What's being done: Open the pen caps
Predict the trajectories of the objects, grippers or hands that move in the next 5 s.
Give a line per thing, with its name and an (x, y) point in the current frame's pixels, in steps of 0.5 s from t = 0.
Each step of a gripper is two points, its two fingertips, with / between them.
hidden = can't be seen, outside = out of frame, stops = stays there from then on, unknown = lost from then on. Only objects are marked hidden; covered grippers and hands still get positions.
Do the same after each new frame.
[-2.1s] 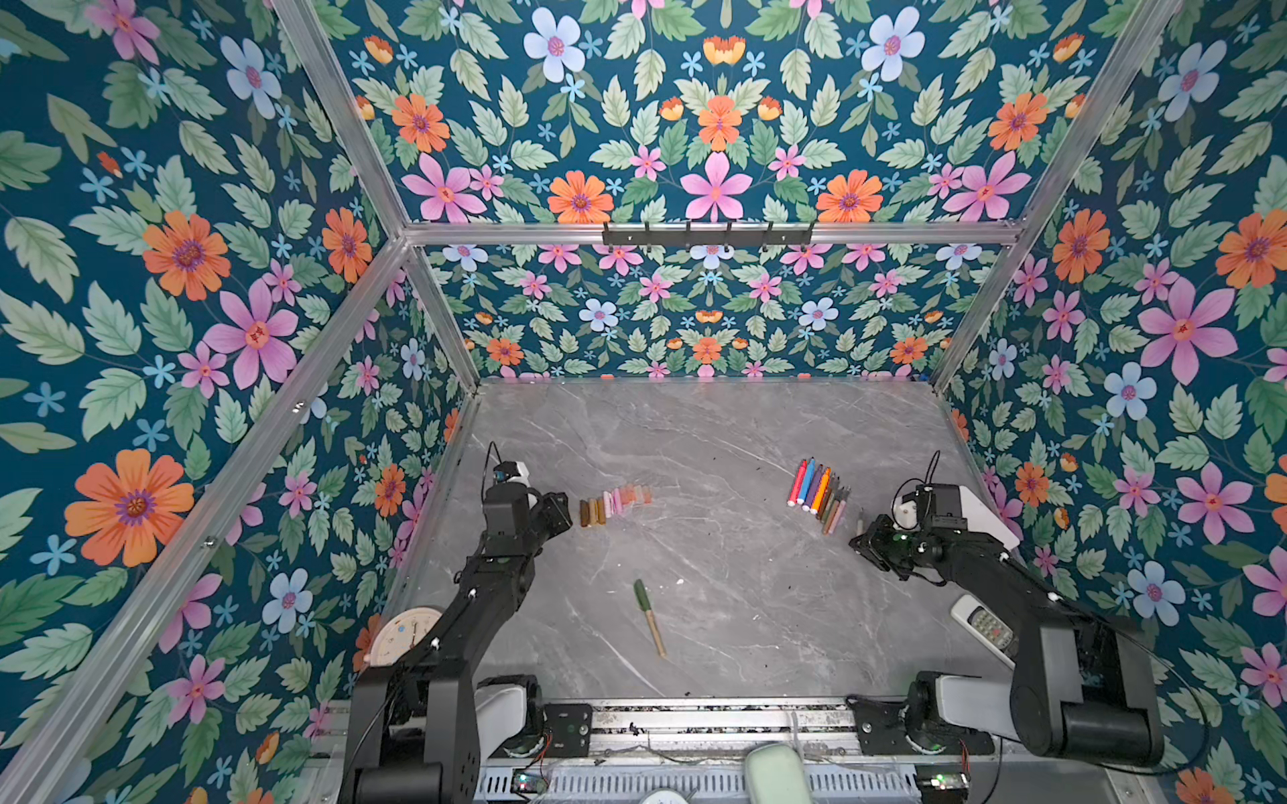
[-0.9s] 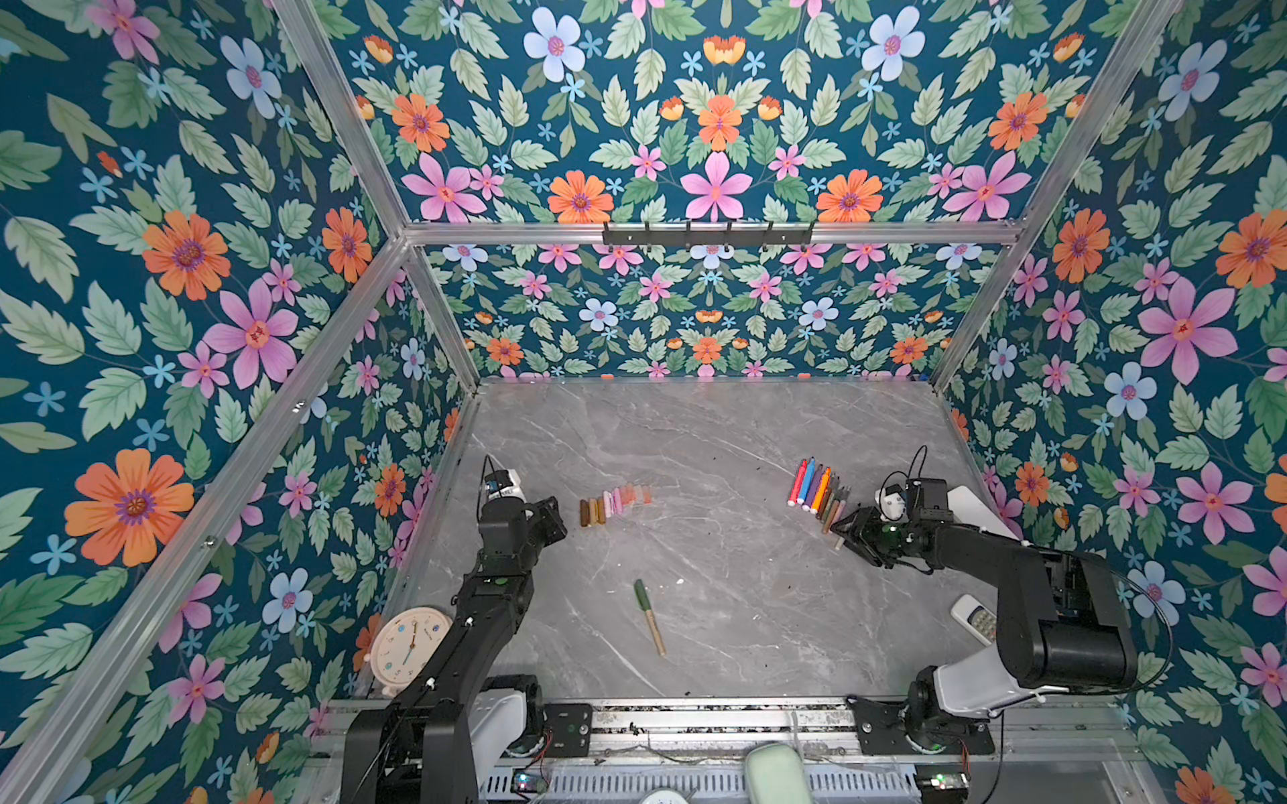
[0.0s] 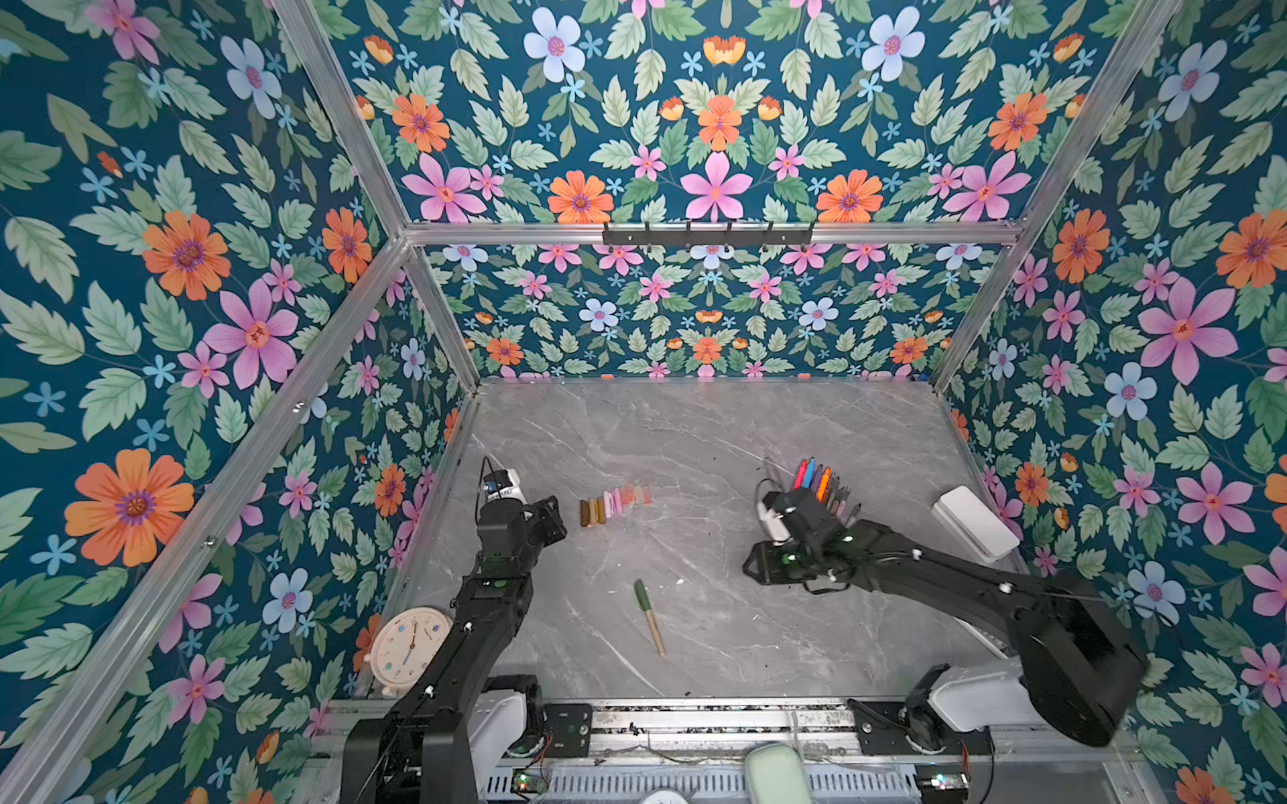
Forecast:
green pen cap: (641, 595) hidden hidden hidden hidden (716, 517) (694, 519) (681, 519) stops
tan pen body with green tip: (651, 623) hidden hidden hidden hidden (724, 545) (704, 547) (693, 547) stops
robot's left gripper: (542, 505)/(554, 500) (539, 504)/(551, 498) (539, 505)/(551, 499) (539, 505)/(551, 499) (540, 506)/(552, 500) (554, 503)/(566, 499) (639, 511)/(652, 507) (675, 510)/(683, 506) stops
robot's right gripper: (744, 569)/(763, 568) (649, 644)/(667, 628) (655, 653)/(670, 640) (660, 644)/(669, 637) (681, 630)/(684, 628) (740, 575)/(743, 575) (706, 570)/(709, 569) (696, 573)/(698, 572) stops

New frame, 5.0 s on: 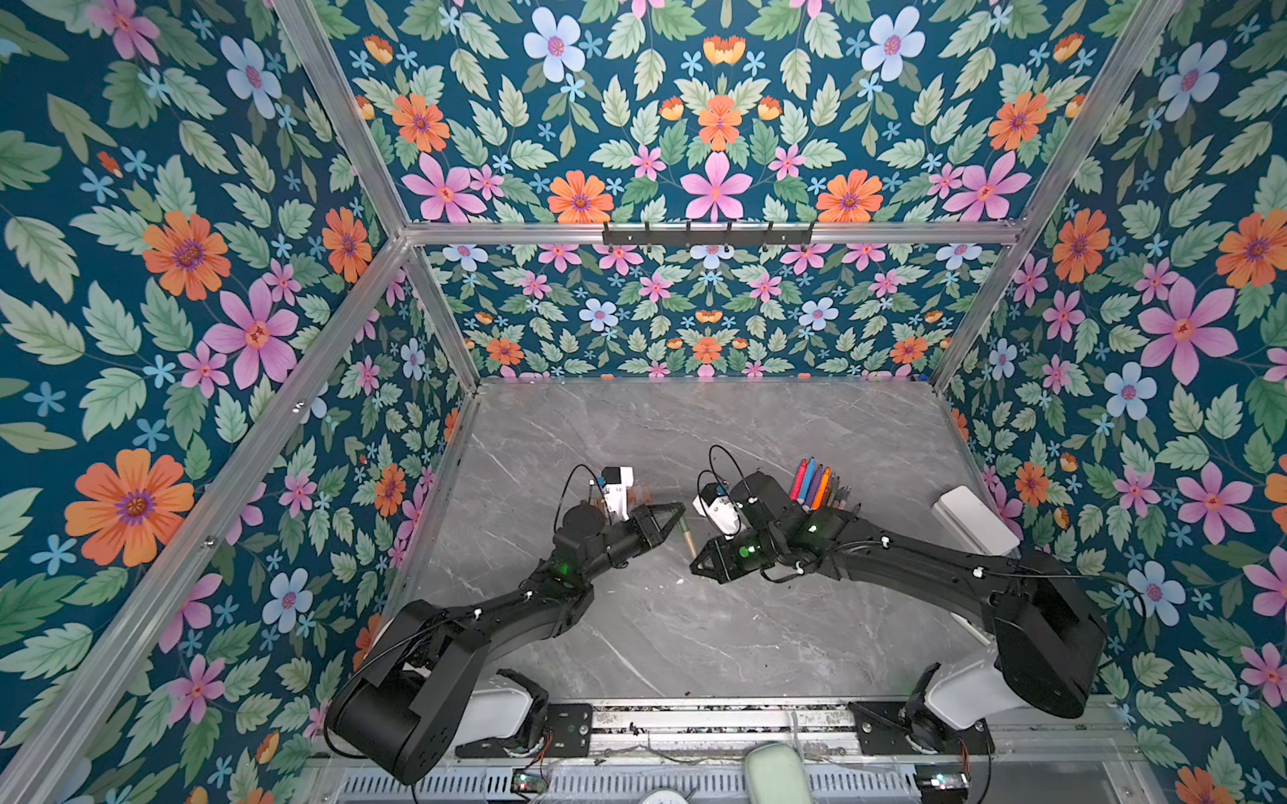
green pen cap: (680, 517) (676, 501) (634, 452) hidden hidden hidden (575, 515) stops
tan pen body with green tip: (690, 545) (686, 533) (688, 568) (693, 571) (698, 571) (698, 571) (698, 571) (698, 569) (698, 569) (700, 568) (764, 554)
robot's left gripper: (681, 509)/(683, 508) (679, 491)/(680, 490) (633, 440)/(635, 438) (556, 500)/(559, 498) (558, 520)/(561, 518) (561, 514)/(568, 510) (563, 512)/(572, 507) (568, 510)/(576, 505) (567, 516)/(576, 510) (570, 514)/(579, 508) (558, 502)/(567, 496)
robot's right gripper: (692, 568)/(697, 566) (688, 560)/(691, 559) (694, 601)/(697, 599) (700, 600)/(703, 598) (704, 601)/(707, 599) (704, 601)/(707, 599) (704, 600)/(707, 599) (705, 599)/(708, 597) (705, 598)/(708, 596) (705, 598)/(708, 597) (756, 554)/(759, 554)

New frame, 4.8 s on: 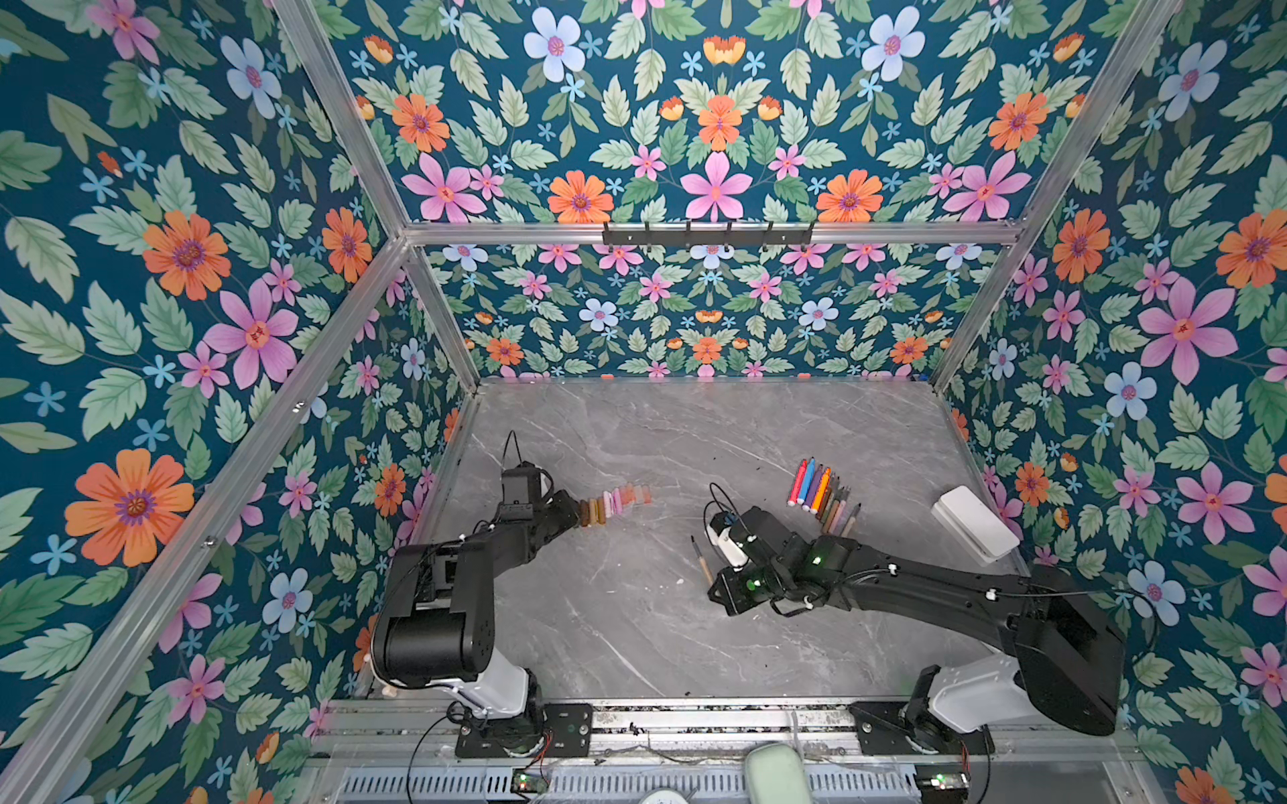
tan pen body with green tip: (704, 567) (855, 535) (866, 529) (847, 529) stops
robot's left gripper: (569, 512)/(578, 506) (556, 502)/(565, 497) (562, 510)/(571, 506) (563, 510)/(572, 506) (564, 511)/(573, 507) (565, 512)/(574, 508) (565, 510)/(574, 506) (538, 513)/(563, 504) (503, 533)/(540, 507) (478, 523)/(521, 494) (463, 533)/(511, 505)
robot's right gripper: (711, 594)/(714, 593) (858, 539)/(860, 542) (847, 557)/(849, 560) (836, 540)/(838, 543) (835, 529)/(846, 543) (835, 528)/(846, 543) (854, 521)/(867, 535) (901, 492)/(934, 513) (904, 510)/(945, 542) (899, 505)/(946, 529) (885, 497)/(930, 511)

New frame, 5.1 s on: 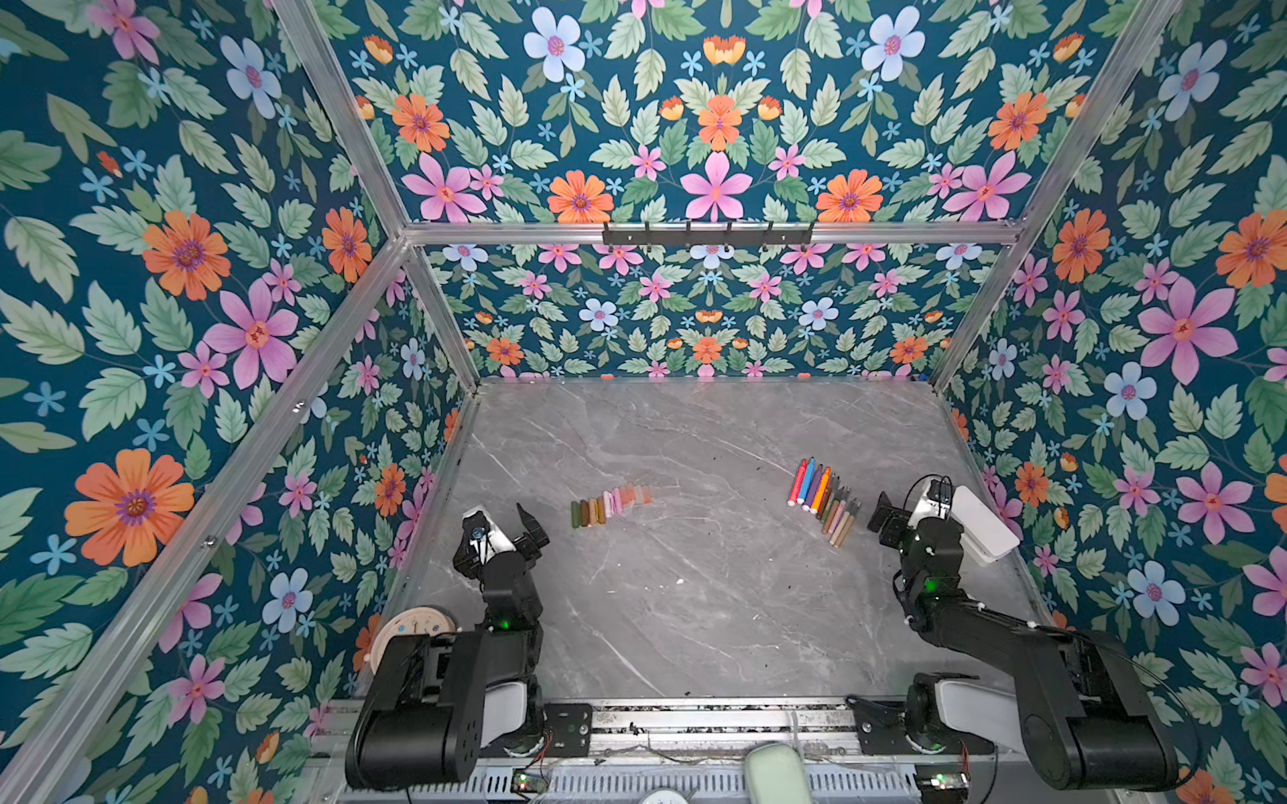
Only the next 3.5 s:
robot's left gripper: (467, 533)/(515, 508) (493, 496)/(541, 482) (497, 492)/(545, 480) (509, 487)/(557, 481) stops
robot's right gripper: (882, 496)/(933, 511) (867, 489)/(918, 499) (862, 490)/(910, 497) (852, 493)/(901, 495) (852, 490)/(900, 492) (859, 487)/(907, 492) (852, 488)/(899, 490) (841, 509)/(886, 504)

